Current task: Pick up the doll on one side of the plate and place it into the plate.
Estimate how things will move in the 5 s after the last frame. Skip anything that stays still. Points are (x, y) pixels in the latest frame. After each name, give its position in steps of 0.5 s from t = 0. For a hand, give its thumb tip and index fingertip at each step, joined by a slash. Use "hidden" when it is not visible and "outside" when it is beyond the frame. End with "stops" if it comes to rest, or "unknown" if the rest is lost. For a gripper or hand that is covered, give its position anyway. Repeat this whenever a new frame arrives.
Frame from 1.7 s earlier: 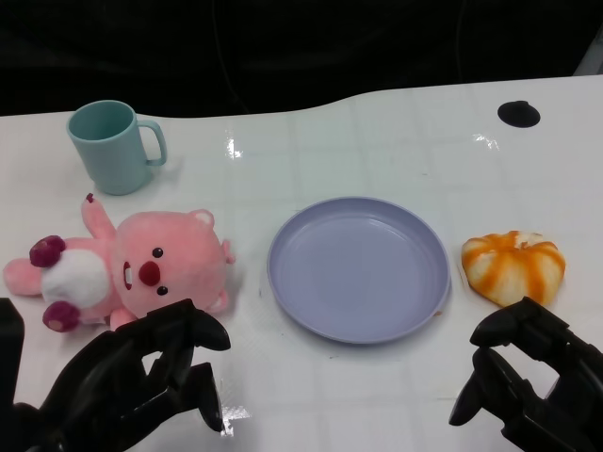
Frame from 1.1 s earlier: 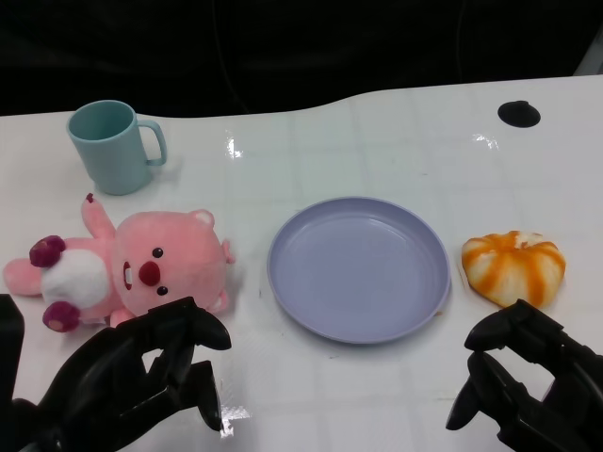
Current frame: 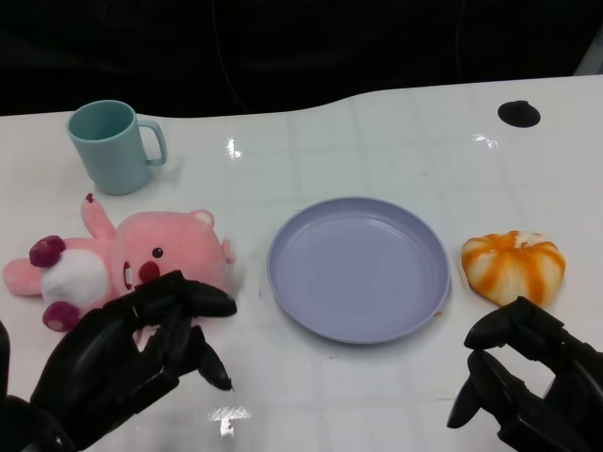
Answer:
pink plush doll: (130, 270) (130, 270) (130, 270) (130, 270) (130, 270) (130, 269) (128, 264) (125, 260) (126, 261) (129, 259) (137, 241)
left robot hand: (230, 388)/(236, 310) (195, 355)/(201, 265) (160, 322)/(167, 221) (130, 303)/(139, 198) (109, 305)/(121, 207) (105, 307)/(120, 218) (106, 296)/(118, 219) (106, 288)/(116, 221) (111, 289)/(114, 223) (121, 285)/(114, 213) (130, 267)/(118, 187)
right robot hand: (449, 427)/(465, 345) (447, 427)/(461, 346) (445, 427)/(457, 348) (443, 428)/(455, 349) (442, 429)/(453, 350) stops

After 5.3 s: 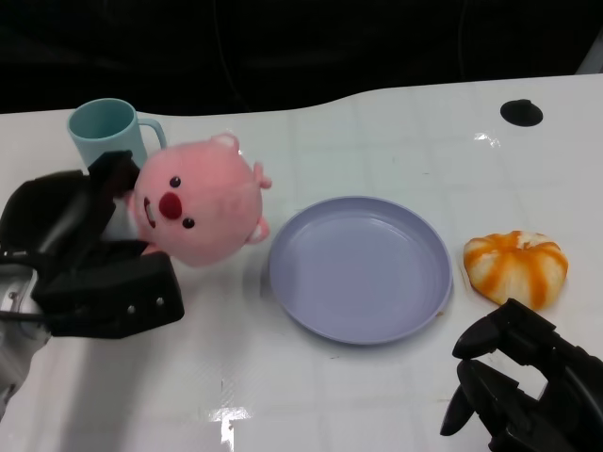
pink plush doll: (151, 217) (234, 208) (325, 214) (351, 219) (349, 242) (345, 256) stops
left robot hand: (148, 246)/(135, 160) (226, 238)/(220, 146) (313, 239)/(312, 149) (336, 238)/(335, 160) (340, 239)/(351, 158) (335, 237)/(356, 145) (321, 249)/(333, 145) (289, 278)/(304, 182) (254, 345)/(275, 253) (220, 412)/(246, 325) (218, 434)/(241, 347)

